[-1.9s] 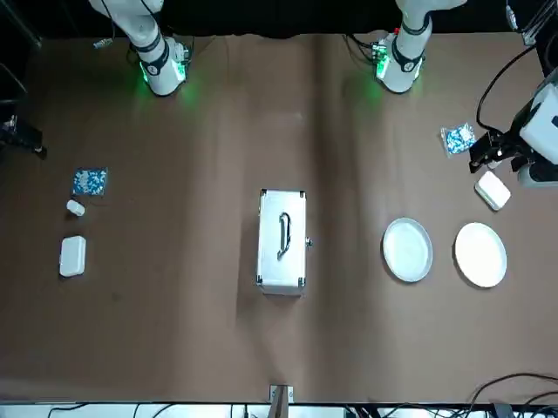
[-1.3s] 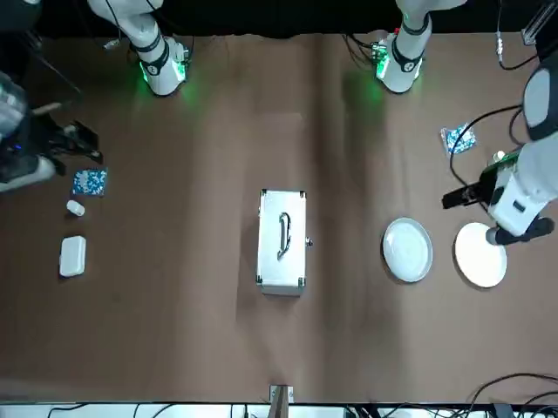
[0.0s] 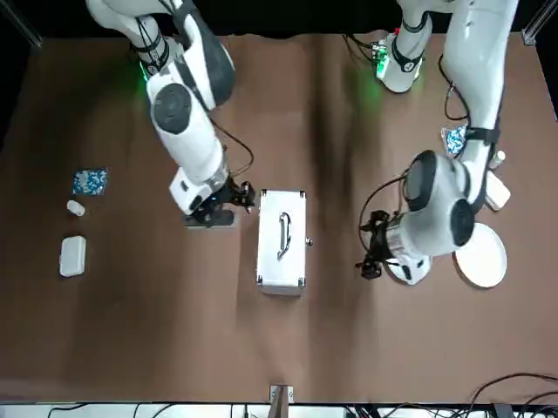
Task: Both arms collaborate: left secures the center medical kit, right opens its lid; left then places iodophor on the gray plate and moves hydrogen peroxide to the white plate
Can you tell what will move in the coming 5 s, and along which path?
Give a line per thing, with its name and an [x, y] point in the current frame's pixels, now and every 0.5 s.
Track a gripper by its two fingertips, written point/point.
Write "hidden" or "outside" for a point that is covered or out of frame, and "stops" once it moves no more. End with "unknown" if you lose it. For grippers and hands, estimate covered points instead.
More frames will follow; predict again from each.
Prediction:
left gripper: [247, 212]/[252, 207] [279, 215]/[288, 213] [282, 220]/[294, 218] [282, 221]/[295, 220] [282, 222]/[294, 220] [284, 225]/[295, 223] [285, 228]/[296, 226] [287, 231]/[293, 231] [285, 232]/[290, 232] [281, 233]/[285, 233] [279, 233]/[283, 233]
right gripper: [357, 266]/[361, 229] [333, 275]/[334, 237] [318, 272]/[318, 235] [309, 264]/[310, 232] [306, 258]/[308, 231] [306, 250]/[307, 237] stops

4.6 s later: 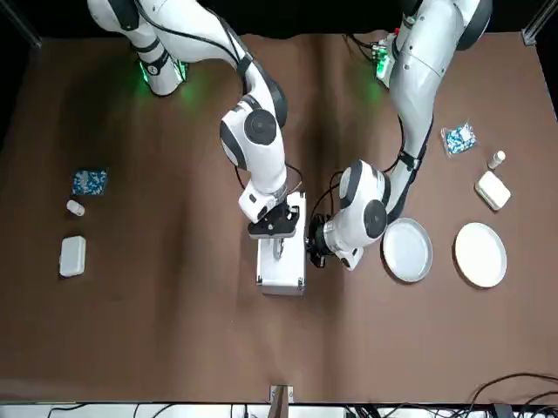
silver medical kit lid with handle: [282, 238] [282, 238] [282, 238] [281, 238] [279, 237] [275, 235] [268, 232] [258, 230] [248, 229] stops
left gripper: [280, 233]/[284, 233] [279, 233]/[283, 233] [278, 233]/[283, 233] [278, 231]/[282, 231] [275, 230]/[277, 228] [268, 229]/[269, 225] [258, 228]/[258, 224] [246, 229]/[246, 224] [236, 234]/[236, 229] [233, 243]/[233, 239] [229, 237]/[229, 232]
right gripper: [306, 248]/[307, 239] [306, 248]/[307, 239] [306, 248]/[307, 239] [306, 248]/[307, 239] [306, 248]/[307, 239] [306, 248]/[307, 239] [306, 248]/[307, 239] [306, 248]/[307, 239] [306, 249]/[307, 238] [307, 251]/[308, 235] [312, 256]/[314, 226]

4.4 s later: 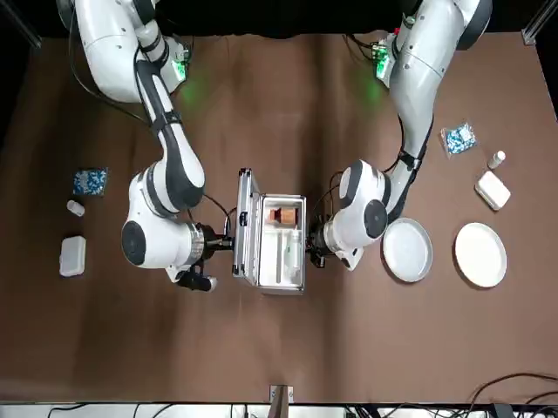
left gripper: [234, 245]/[234, 240] [229, 238]/[229, 233] [220, 234]/[220, 229] [173, 246]/[173, 241] [115, 236]/[115, 231] [63, 207]/[64, 202] [53, 202]/[54, 197] [41, 178]/[43, 173] [38, 169]/[41, 164] [43, 173]/[46, 168] [48, 177]/[51, 172]
right gripper: [306, 250]/[307, 237] [311, 255]/[312, 228] [316, 259]/[318, 220] [319, 258]/[319, 218] [300, 241]/[298, 209] [282, 223]/[283, 195] [282, 229]/[283, 202] stops

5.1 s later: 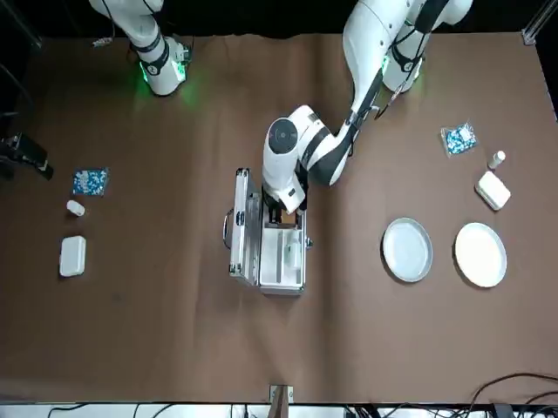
brown iodophor bottle with orange cap: [284, 216] [284, 216] [284, 216] [284, 216] [284, 216] [289, 219] [316, 234] [342, 248] [387, 261] [419, 262] [433, 260]
right gripper: [284, 226]/[285, 206] [284, 226]/[285, 206] [284, 225]/[285, 207] [284, 225]/[285, 207] [284, 225]/[285, 207] [289, 228]/[290, 210] [313, 243]/[315, 225] [337, 258]/[339, 240] [379, 271]/[383, 251] [410, 271]/[413, 250] [425, 268]/[427, 247]

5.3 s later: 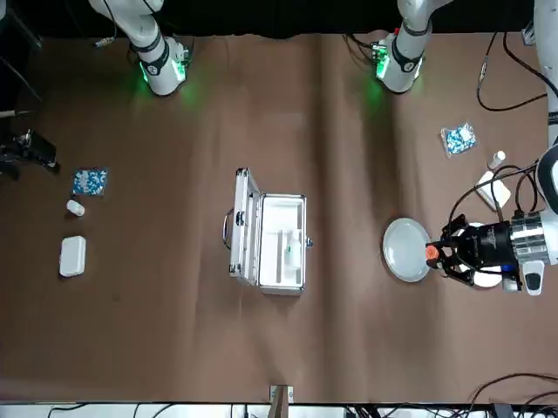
brown iodophor bottle with orange cap: [438, 259] [437, 259] [428, 256] [421, 253] [413, 251] [410, 249] [410, 250] [410, 250] [410, 250] hidden hidden
left gripper: [57, 172]/[59, 167] [57, 172]/[59, 167] [57, 172]/[59, 167] [58, 171]/[60, 166] [59, 171]/[62, 165] [59, 171]/[62, 165] [59, 171]/[62, 165] [59, 171]/[62, 165] [58, 171]/[61, 165] [57, 170]/[60, 165] [54, 161]/[57, 156]
right gripper: [431, 266]/[432, 245] [432, 264]/[432, 243] [425, 260]/[426, 242] [418, 257]/[421, 240] [410, 255]/[414, 238] [408, 254]/[412, 237] [410, 259]/[411, 232] [412, 260]/[413, 228] [413, 260]/[417, 225] [388, 263]/[393, 223] [356, 255]/[371, 225]

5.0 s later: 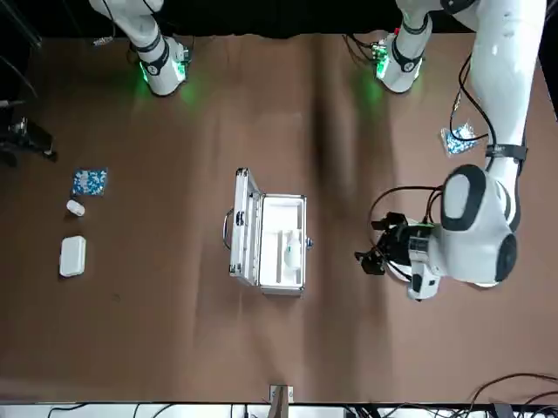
left gripper: [54, 161]/[57, 156] [51, 150]/[53, 145] stops
right gripper: [356, 255]/[371, 225] [332, 247]/[354, 221] [305, 234]/[324, 227] [290, 219]/[312, 241] [289, 227]/[311, 242] [287, 235]/[309, 243] [286, 242]/[307, 244] [284, 247]/[303, 248] stops

